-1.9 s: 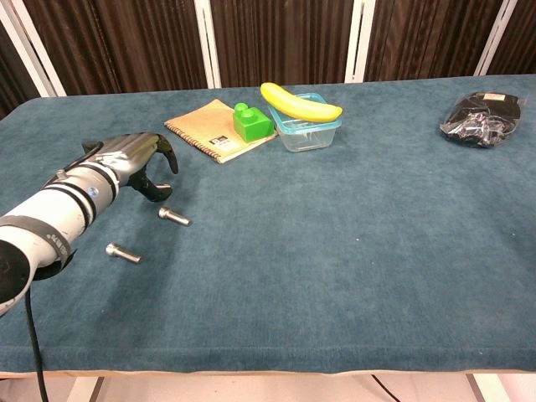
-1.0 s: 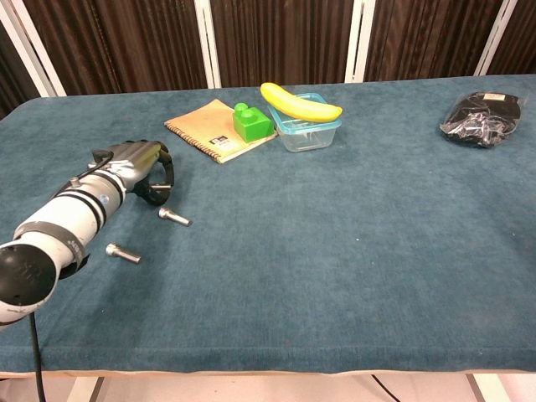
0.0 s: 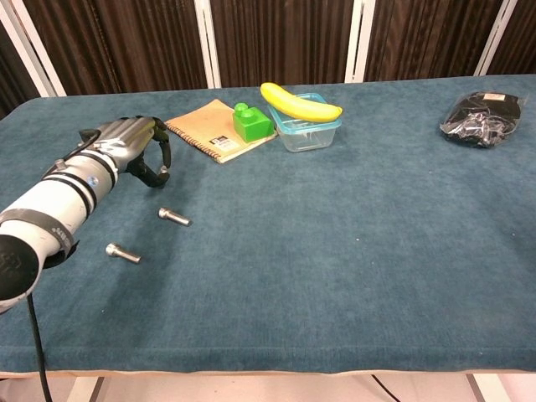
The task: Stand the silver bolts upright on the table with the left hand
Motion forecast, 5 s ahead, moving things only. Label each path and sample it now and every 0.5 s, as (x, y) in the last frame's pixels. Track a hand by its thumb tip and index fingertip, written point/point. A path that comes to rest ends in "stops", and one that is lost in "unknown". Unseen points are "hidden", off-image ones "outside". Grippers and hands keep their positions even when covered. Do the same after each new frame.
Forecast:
silver bolt: (173, 216) (173, 216) (173, 216) (173, 216) (173, 216) (173, 216) (173, 216) (173, 217) (174, 213) (175, 203) (175, 195)
left robot hand: (167, 175)/(167, 166) (165, 174)/(166, 165) (163, 167)/(167, 152) (164, 166)/(169, 149) (209, 198)/(220, 175) (188, 223)/(199, 203) (184, 229)/(192, 214) (184, 229)/(188, 219) (184, 222)/(187, 213) (178, 207)/(181, 197) (174, 194)/(176, 184)

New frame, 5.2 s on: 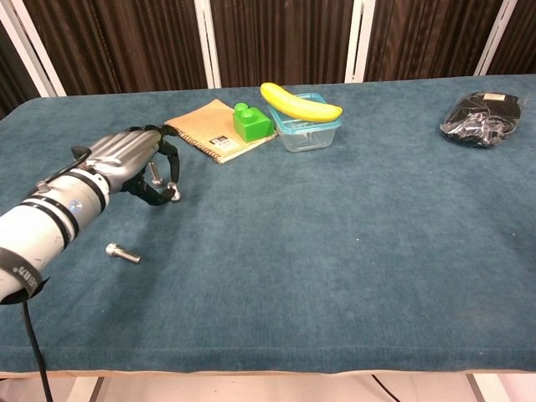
silver bolt: (122, 253) (122, 253) (122, 253) (122, 253) (122, 253) (122, 253) (122, 253) (122, 250) (121, 231) stops
left robot hand: (173, 191)/(175, 181) (173, 184)/(178, 171) (171, 183)/(183, 157) (129, 219)/(145, 194) (120, 259)/(134, 237) (129, 268)/(138, 253) (131, 262)/(137, 251) (131, 254)/(134, 244) (118, 232)/(122, 221) (115, 229)/(120, 217) (114, 224)/(130, 184)

